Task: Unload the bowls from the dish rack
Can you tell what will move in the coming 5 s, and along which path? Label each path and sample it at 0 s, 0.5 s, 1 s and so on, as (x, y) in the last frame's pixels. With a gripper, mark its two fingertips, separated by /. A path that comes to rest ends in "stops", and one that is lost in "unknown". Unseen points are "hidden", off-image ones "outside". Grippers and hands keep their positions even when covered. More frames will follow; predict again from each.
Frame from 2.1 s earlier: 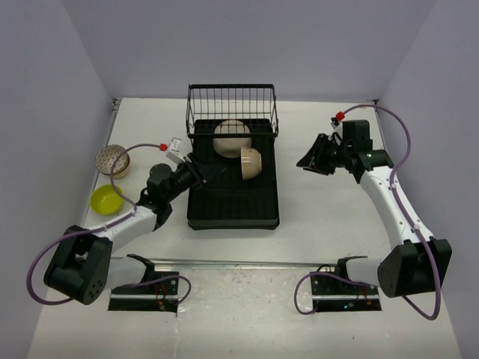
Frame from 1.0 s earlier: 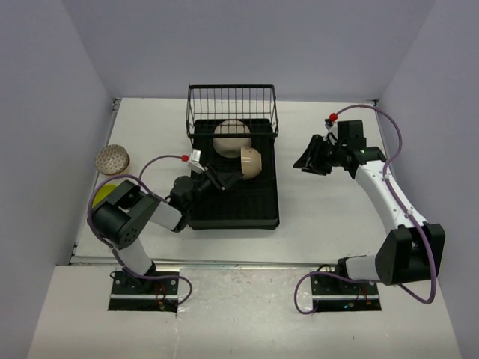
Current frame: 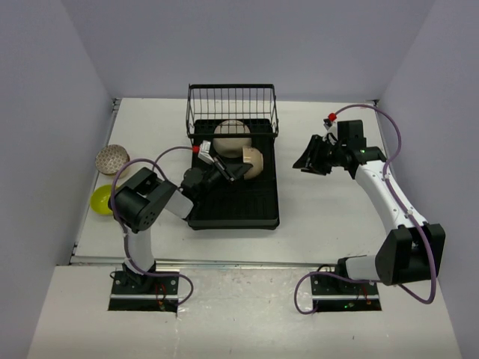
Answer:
small beige bowl: (252, 162) (253, 162) (253, 162) (253, 162) (251, 163) (254, 162) (253, 162) (255, 162) (260, 163) (255, 172) (239, 177)
robot's left gripper: (250, 165)/(251, 164) (251, 159)/(252, 159) (252, 158)/(252, 157) (252, 157)/(252, 157) (248, 158)/(248, 158) (253, 156)/(253, 156) (252, 157)/(252, 157) (255, 155)/(255, 155) (261, 157)/(261, 157) (253, 165)/(253, 165) (238, 171)/(238, 171)

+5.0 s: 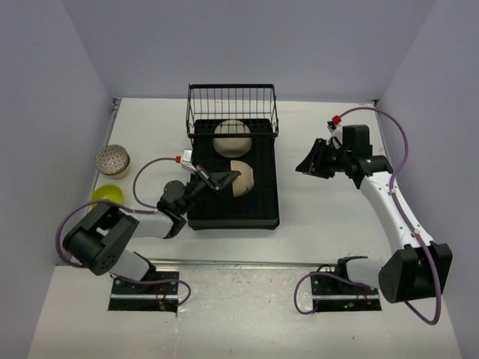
small beige bowl: (242, 178) (211, 162) (188, 179) (149, 186) (111, 200) (103, 196) stops
robot's left gripper: (239, 172)/(239, 172) (205, 161)/(205, 161) (188, 174)/(189, 173) (156, 173)/(157, 173) (120, 188)/(121, 188) (111, 184)/(111, 183) (111, 181)/(112, 181) (113, 183)/(113, 183) (114, 186)/(116, 185) (114, 184)/(120, 181) (118, 171)/(127, 164)

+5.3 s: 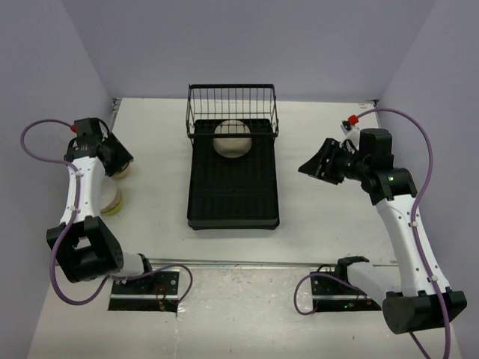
robot's left gripper: (122, 167)/(131, 160) (145, 161)/(151, 154) (160, 150)/(160, 150) (162, 146)/(162, 146) (171, 153)/(175, 148) (173, 160)/(177, 155) (174, 162)/(179, 157) (172, 161)/(177, 156) (181, 157)/(181, 157) (209, 167)/(209, 167) (225, 166)/(225, 166)
robot's right gripper: (300, 169)/(309, 172) (303, 177)/(303, 177) (302, 181)/(302, 181) (299, 181)/(299, 181) (296, 182)/(296, 182) (288, 194)/(288, 194) (278, 199)/(279, 198) (264, 185)/(265, 184) (272, 178)/(272, 178) (288, 166)/(288, 166) (292, 169)/(292, 169)

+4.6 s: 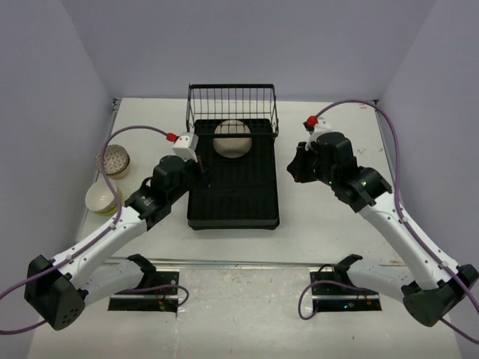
large beige bowl: (232, 138) (232, 138) (232, 138) (232, 138) (232, 138) (232, 138) (232, 138) (232, 138) (236, 138) (235, 139) (233, 150)
robot's left gripper: (215, 168)/(215, 168) (223, 170)/(223, 170) (226, 186)/(226, 186) (235, 181)/(235, 181) (226, 164)/(226, 164) (221, 154)/(221, 154) (227, 143)/(227, 143) (225, 137)/(225, 137) (232, 133)/(232, 133) (228, 136)/(228, 136) (227, 149)/(227, 149)
robot's right gripper: (288, 167)/(288, 167) (296, 167)/(296, 167) (298, 168)/(298, 168) (299, 172)/(299, 172) (302, 168)/(302, 168) (301, 165)/(301, 165) (304, 163)/(304, 163) (306, 162)/(306, 162) (307, 160)/(307, 160) stops

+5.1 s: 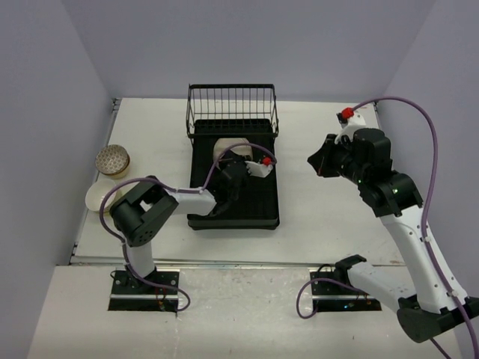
large beige bowl: (233, 153) (232, 166) (227, 181) (220, 193) stops
robot's left gripper: (230, 151)/(230, 151) (230, 165)/(230, 165) (227, 183)/(227, 183) (215, 194)/(215, 194) (210, 192)/(212, 194) (204, 172)/(210, 175) (202, 184)/(202, 184) (201, 190)/(201, 190) (204, 190)/(204, 190) (199, 191)/(199, 191) (199, 188)/(203, 186)
robot's right gripper: (309, 158)/(309, 158) (313, 158)/(313, 158) (314, 159)/(314, 159) (305, 178)/(305, 178) (294, 187)/(295, 187) (275, 189)/(289, 188) (239, 186)/(254, 188) (227, 182)/(242, 185) (240, 196)/(256, 204) (232, 192)/(247, 203) (230, 187)/(245, 198)

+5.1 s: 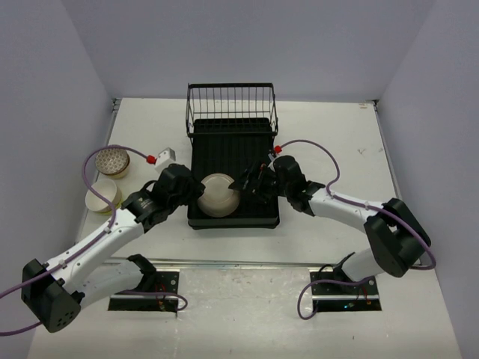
large beige bowl: (219, 195) (219, 195) (218, 195) (218, 195) (218, 196) (217, 197) (216, 197) (213, 196) (210, 196) stops
robot's left gripper: (198, 188)/(203, 185) (197, 186)/(199, 185) (196, 187)/(199, 185) (197, 189)/(199, 188) (196, 190)/(199, 188) (197, 189)/(199, 188) (194, 189)/(197, 187) (192, 188)/(195, 186) stops
robot's right gripper: (230, 187)/(245, 197) (228, 188)/(245, 199) (223, 188)/(240, 198) (221, 187)/(238, 197) (221, 188)/(237, 197) (221, 193)/(238, 200) (219, 195)/(236, 202) (217, 193)/(233, 200) (208, 187)/(220, 194) (210, 189)/(217, 197) (210, 189)/(211, 195)

